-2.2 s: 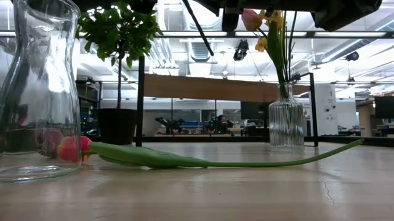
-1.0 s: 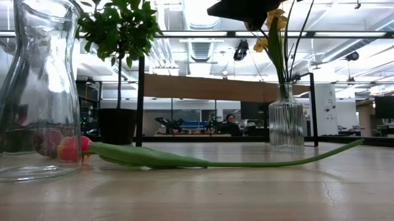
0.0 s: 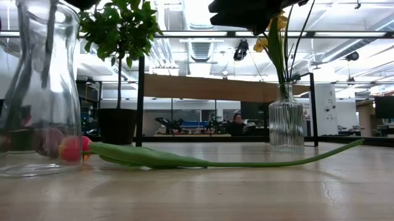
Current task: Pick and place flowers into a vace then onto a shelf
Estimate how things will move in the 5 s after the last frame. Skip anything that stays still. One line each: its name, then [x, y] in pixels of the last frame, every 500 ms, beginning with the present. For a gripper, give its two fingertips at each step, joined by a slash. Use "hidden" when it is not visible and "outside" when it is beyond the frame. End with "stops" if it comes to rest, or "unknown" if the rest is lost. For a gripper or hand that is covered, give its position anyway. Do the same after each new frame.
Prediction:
smooth clear glass vase: [40, 87] [44, 89] [44, 89] [44, 89] [44, 89] [44, 89] [44, 89] [44, 89] [49, 90] [43, 89] [43, 89]
white flower sprig: [50, 34] [54, 58] [42, 64] [42, 64] [44, 65] [51, 66] [51, 66] [50, 66] [58, 60] [48, 61] [48, 61]
robot's left gripper: outside outside outside [22, 52]/outside outside outside outside outside outside outside outside
robot's right gripper: [208, 11]/[210, 22] [208, 11]/[210, 22] [208, 11]/[210, 22] [209, 10]/[211, 21] [209, 9]/[211, 20] [209, 9]/[211, 20] [209, 9]/[211, 20] [210, 3]/[211, 14] outside outside outside

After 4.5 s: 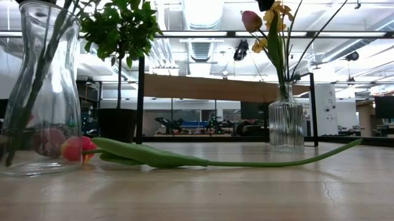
white flower sprig: [48, 61] [48, 61] [50, 59] [52, 57] [54, 55] [56, 53] stops
flower with light green stem: hidden hidden hidden hidden hidden hidden hidden [55, 11] [50, 34] [43, 58] [38, 72]

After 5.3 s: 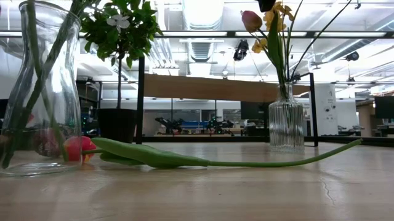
flower with light green stem: [39, 72] [51, 72] stops
robot's left gripper: outside [59, 44]/[32, 42] [60, 96]/[34, 103] [64, 127]/[37, 137] [75, 147]/[46, 160] [67, 170]/[52, 175] [59, 150]/[59, 150] [59, 73]/[59, 73] outside outside outside

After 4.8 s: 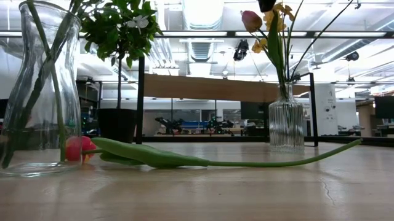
mauve pink flower: hidden hidden hidden hidden [53, 42] [46, 77] [42, 80] stops
robot's left gripper: outside outside outside outside outside outside outside outside [81, 20]/[78, 15] [86, 37]/[86, 37] [86, 37]/[86, 37]
robot's right gripper: outside outside outside outside outside outside outside outside outside outside outside/[228, 14]

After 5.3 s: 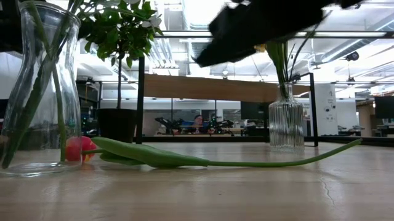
red tulip with green leaves: [185, 156] [185, 155] [186, 155] [205, 135] [254, 87] [303, 39] hidden hidden [59, 18] [58, 22] [56, 27]
robot's left gripper: [86, 34]/[86, 34] [86, 37]/[86, 37] [87, 38]/[87, 38] [87, 38]/[87, 38] [87, 39]/[87, 39] [87, 39]/[87, 39] [87, 39]/[87, 39] [87, 39]/[87, 39] [87, 40]/[87, 40] [88, 44]/[88, 44] [88, 44]/[88, 44]
robot's right gripper: [215, 51]/[199, 63] [159, 110]/[159, 109] [144, 162]/[148, 154] [178, 164]/[178, 164] [233, 21]/[233, 22] outside outside outside outside outside outside

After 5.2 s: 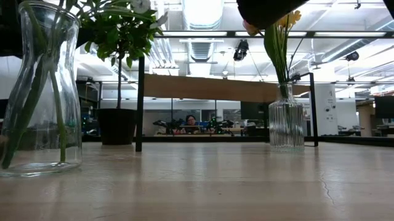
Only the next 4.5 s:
red tulip with green leaves: [55, 29] [55, 31] [53, 36] [51, 47] [51, 56] [51, 61] [53, 66] [59, 74] stops
white flower sprig: [58, 52] [57, 52] [55, 52] stops
robot's right gripper: outside outside outside outside outside outside outside outside outside outside/[233, 14]

